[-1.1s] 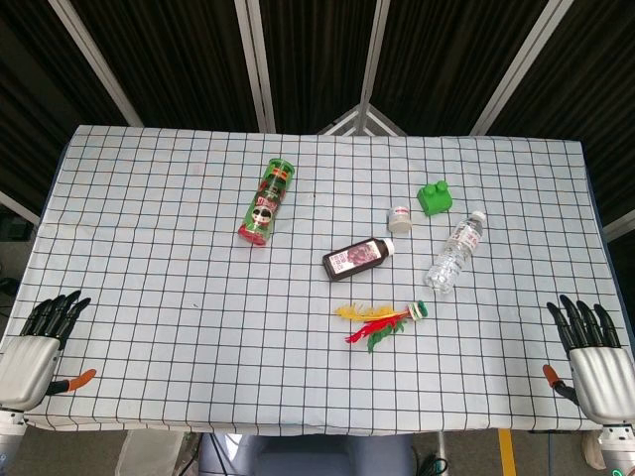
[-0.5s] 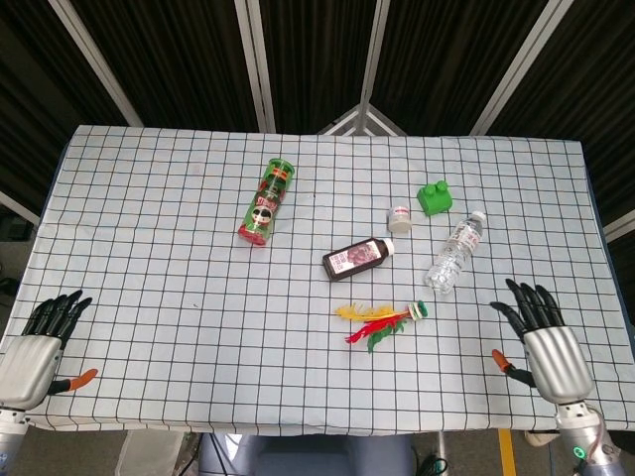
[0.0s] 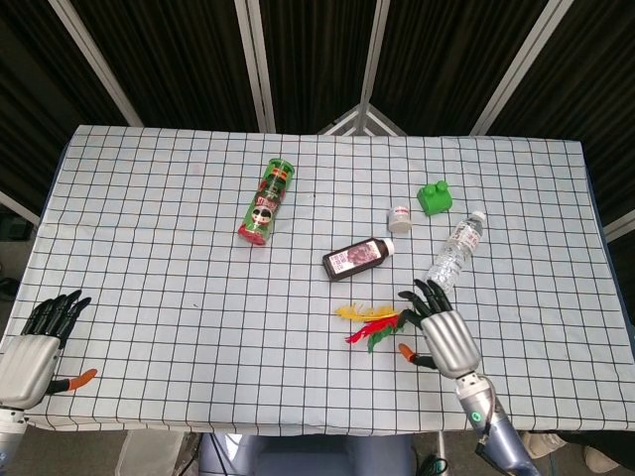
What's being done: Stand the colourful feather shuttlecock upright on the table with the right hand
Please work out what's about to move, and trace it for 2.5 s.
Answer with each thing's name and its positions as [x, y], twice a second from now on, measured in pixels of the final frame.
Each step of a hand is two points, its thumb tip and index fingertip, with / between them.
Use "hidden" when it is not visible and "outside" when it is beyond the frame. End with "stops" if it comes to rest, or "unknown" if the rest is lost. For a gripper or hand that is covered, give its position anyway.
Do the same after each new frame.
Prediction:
colourful feather shuttlecock: [384, 321] [384, 321] [383, 321] [387, 316] [414, 298] [437, 292]
right robot hand: [400, 345]/[399, 325] [362, 347]/[362, 331] [353, 343]/[353, 333] [366, 329]/[366, 325] [425, 297]/[428, 283] [468, 296]/[477, 244]

